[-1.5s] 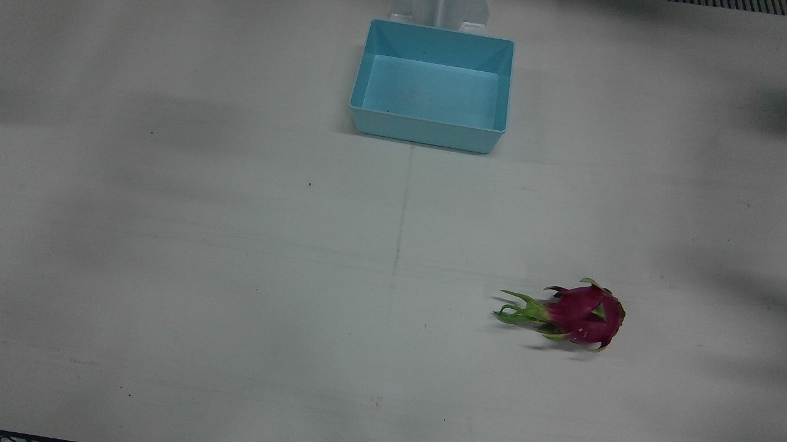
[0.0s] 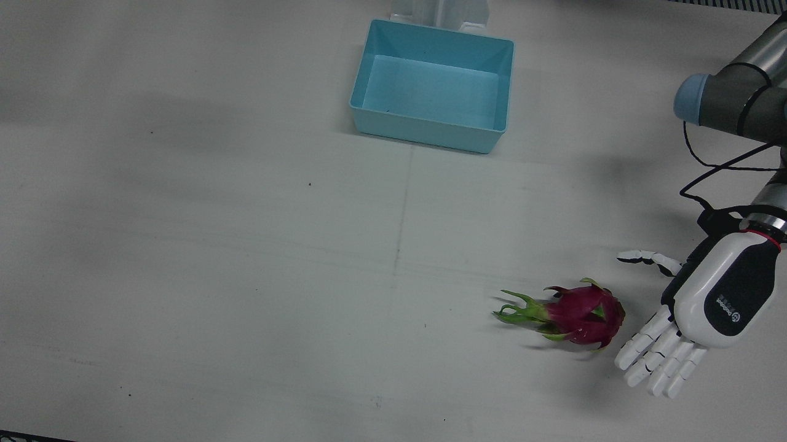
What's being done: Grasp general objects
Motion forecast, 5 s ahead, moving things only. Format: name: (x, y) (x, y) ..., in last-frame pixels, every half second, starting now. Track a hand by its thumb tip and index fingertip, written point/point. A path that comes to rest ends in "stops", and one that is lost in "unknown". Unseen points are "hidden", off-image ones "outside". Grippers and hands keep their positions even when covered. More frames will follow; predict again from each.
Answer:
dragon fruit: (571, 314) (571, 314) (571, 314) (571, 314) (570, 311) (559, 293) (530, 259) (500, 210) (470, 144) (439, 79) (442, 62)
white five-fingered robot hand: (620, 257)/(619, 365) (614, 263)/(609, 371) (606, 266)/(597, 373) (595, 264)/(583, 369) (588, 263)/(574, 357) (581, 254)/(566, 329) (559, 228)/(535, 297) (535, 186)/(501, 249) (506, 127)/(464, 184) (478, 68)/(426, 118) (480, 52)/(428, 100)

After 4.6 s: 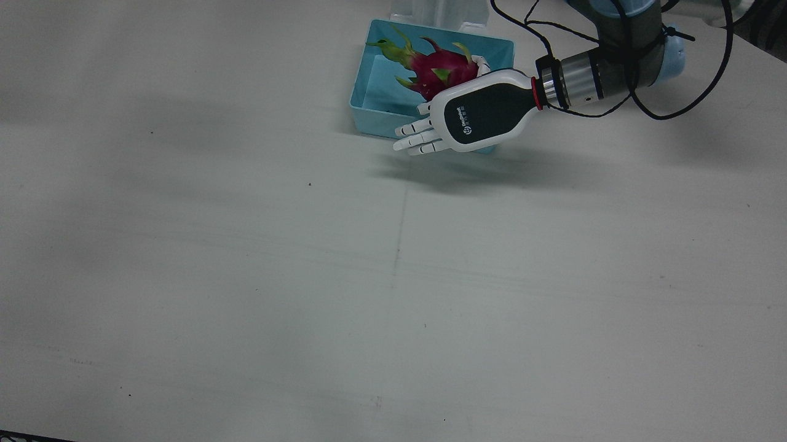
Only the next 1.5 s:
white five-fingered robot hand: (473, 59)/(421, 108) (481, 51)/(429, 99) (490, 42)/(421, 97) (496, 34)/(408, 101)

